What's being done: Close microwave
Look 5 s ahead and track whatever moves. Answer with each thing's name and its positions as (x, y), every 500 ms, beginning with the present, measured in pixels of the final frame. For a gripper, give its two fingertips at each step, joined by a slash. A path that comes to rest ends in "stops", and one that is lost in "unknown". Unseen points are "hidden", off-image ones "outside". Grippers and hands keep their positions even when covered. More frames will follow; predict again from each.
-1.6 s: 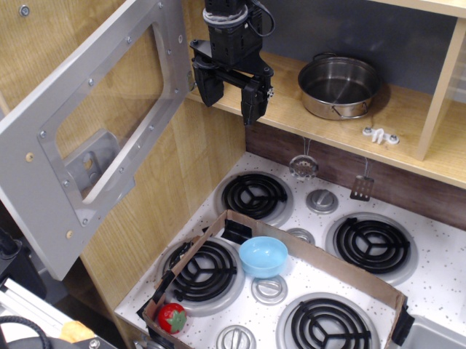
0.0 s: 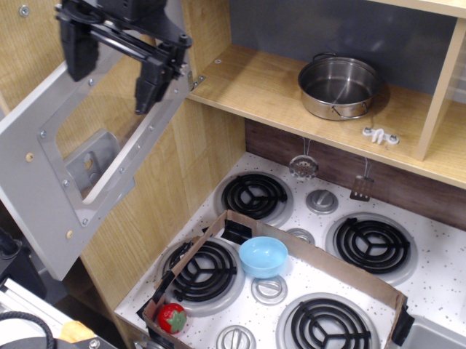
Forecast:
gray microwave door: (98, 125) (98, 125) (98, 125) (98, 125) (125, 144) (209, 139) (238, 130) (242, 128) (260, 116) (286, 100) (301, 90)
black robot gripper: (78, 79)/(143, 113) (13, 77)/(80, 114) (0, 93)/(40, 127) (15, 114)/(84, 143) (80, 117)/(153, 139) (166, 89)/(235, 104) (177, 40)/(243, 56) (158, 20)/(227, 39) (177, 48)/(243, 69) (215, 59)/(273, 79) (237, 65)/(291, 85)

